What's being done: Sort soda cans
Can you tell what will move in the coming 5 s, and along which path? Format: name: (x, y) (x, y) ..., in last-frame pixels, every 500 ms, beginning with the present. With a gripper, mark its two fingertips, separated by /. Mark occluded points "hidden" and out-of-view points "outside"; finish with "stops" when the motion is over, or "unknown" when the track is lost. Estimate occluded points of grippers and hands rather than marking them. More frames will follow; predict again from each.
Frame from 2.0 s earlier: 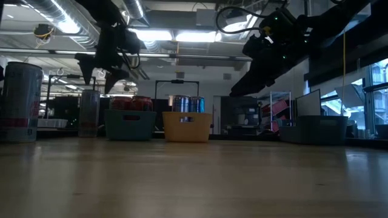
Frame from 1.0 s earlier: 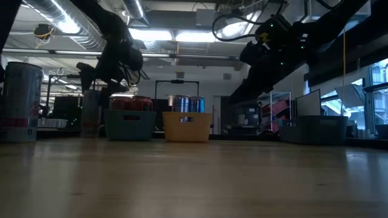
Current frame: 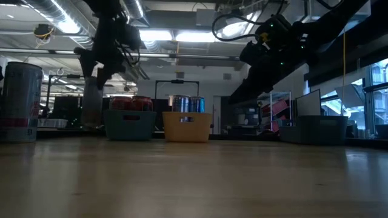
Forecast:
slim silver can with red band: (92, 102) (106, 85) (120, 67) (146, 49) (191, 47) (222, 91) (213, 102) (212, 103) (214, 106) stops
robot's left gripper: (88, 83)/(98, 89) (89, 62)/(101, 65) (113, 48)/(124, 45) (138, 32)/(145, 23) (182, 30)/(187, 19) (213, 67)/(221, 62) (208, 77)/(214, 74) (206, 78)/(211, 76) (210, 82)/(216, 80) (209, 80)/(215, 79) (191, 60)/(196, 54)
robot's right gripper: (232, 98)/(229, 102) (248, 68)/(244, 75) (262, 35)/(256, 51) (266, 34)/(258, 52) (273, 35)/(262, 51) (280, 52)/(270, 67) (276, 55)/(269, 69) (275, 56)/(268, 69) (275, 56)/(268, 69) (275, 57)/(268, 69) (240, 36)/(237, 50)

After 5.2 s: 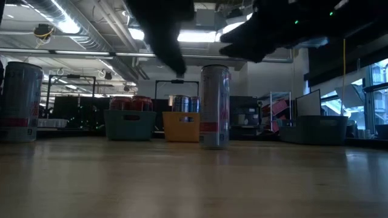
slim silver can with red band: (215, 107) (214, 107) (214, 107) (214, 107) (214, 107) (229, 101) (265, 84) (283, 89) (284, 101) (279, 110) (267, 115)
dark teal plastic bin: (313, 130) (313, 130) (313, 130) (313, 130) (313, 130) (313, 130) (313, 130) (313, 130) (309, 130) (299, 130) (282, 129)
robot's left gripper: (182, 74)/(185, 71) (191, 92)/(197, 91) (196, 87)/(204, 86) (197, 87)/(204, 85) (197, 87)/(204, 85) (196, 88)/(203, 86) stops
robot's right gripper: (221, 42)/(221, 54) (208, 69)/(213, 75) (206, 74)/(212, 80) (203, 71)/(210, 81) (204, 76)/(211, 82) (217, 72)/(224, 74) (255, 57)/(265, 54) (269, 72)/(280, 67) (273, 82)/(286, 79) (275, 92)/(288, 89) (256, 95)/(268, 95)

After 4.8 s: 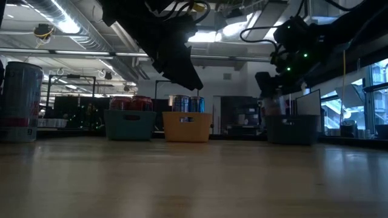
slim silver can with red band: (275, 115) (253, 115) (237, 113) (245, 98) (245, 112) (245, 116) stops
dark teal plastic bin: (292, 130) (267, 128) (251, 128) stops
robot's right gripper: (263, 95)/(276, 94) (243, 96)/(254, 97) (225, 90)/(233, 91) (236, 76)/(247, 75) (236, 90)/(247, 91) (233, 97)/(247, 97) (240, 76)/(254, 77) (271, 40)/(277, 49) (300, 5)/(296, 32) outside/(315, 21) outside

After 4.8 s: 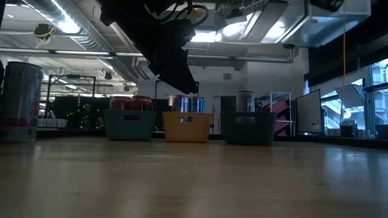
slim silver can with red band: hidden hidden hidden hidden hidden hidden hidden hidden hidden (320, 45) (267, 34)
robot's left gripper: (190, 93)/(196, 92) (190, 93)/(197, 92) (192, 92)/(199, 90) (192, 92)/(199, 90) (191, 92)/(198, 91) (190, 93)/(196, 93) (191, 92)/(197, 92) (191, 92)/(197, 92) (193, 89)/(199, 88) (217, 66)/(221, 53) (222, 57)/(225, 43)
robot's right gripper: outside outside outside outside outside outside outside outside outside (345, 13)/(336, 31) (290, 9)/(282, 24)

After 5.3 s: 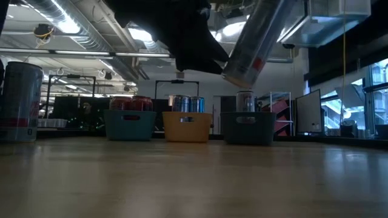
slim silver can with red band: (259, 35) (247, 36) (265, 71) (264, 93) (263, 108) (261, 117) stops
robot's left gripper: (223, 71)/(227, 59) (226, 63)/(231, 51) (196, 55)/(200, 44) (196, 56)/(199, 45) (196, 56)/(200, 45) (196, 56)/(199, 45) (196, 56)/(200, 45) (195, 57)/(200, 46) (197, 49)/(205, 39) (139, 44)/(140, 28) (80, 36)/(77, 24)
robot's right gripper: (268, 1)/(262, 15) (248, 8)/(247, 18) (260, 49)/(264, 48) (260, 72)/(265, 71) (258, 92)/(265, 91) (253, 99)/(261, 97) (253, 96)/(262, 92) (260, 72)/(267, 70) (264, 69)/(264, 69) (259, 87)/(259, 87) (253, 81)/(253, 83)

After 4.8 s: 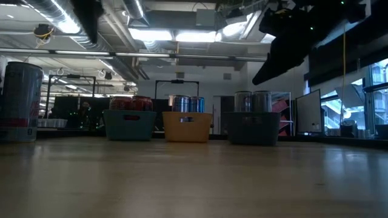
slim silver can with red band: (21, 102) (21, 102) (21, 102) (21, 102) (21, 102) (21, 102) (25, 101) (72, 72) (124, 45) (161, 32) (194, 28)
robot's left gripper: (97, 44)/(94, 34) (68, 32)/(67, 18) (59, 51)/(58, 43) (36, 63)/(36, 55) (24, 76)/(22, 74) (18, 79)/(15, 75) (19, 78)/(18, 76) (51, 58)/(53, 50) (120, 31)/(121, 16) (160, 18)/(161, 1) (181, 9)/outside
robot's right gripper: (254, 83)/(255, 84) (253, 81)/(253, 83) (251, 79)/(252, 81) (248, 75)/(249, 79) (247, 75)/(249, 78) (248, 75)/(249, 79) (248, 86)/(249, 87) (249, 68)/(250, 73) (228, 33)/(229, 37) (213, 37)/(213, 37) (211, 51)/(211, 52)

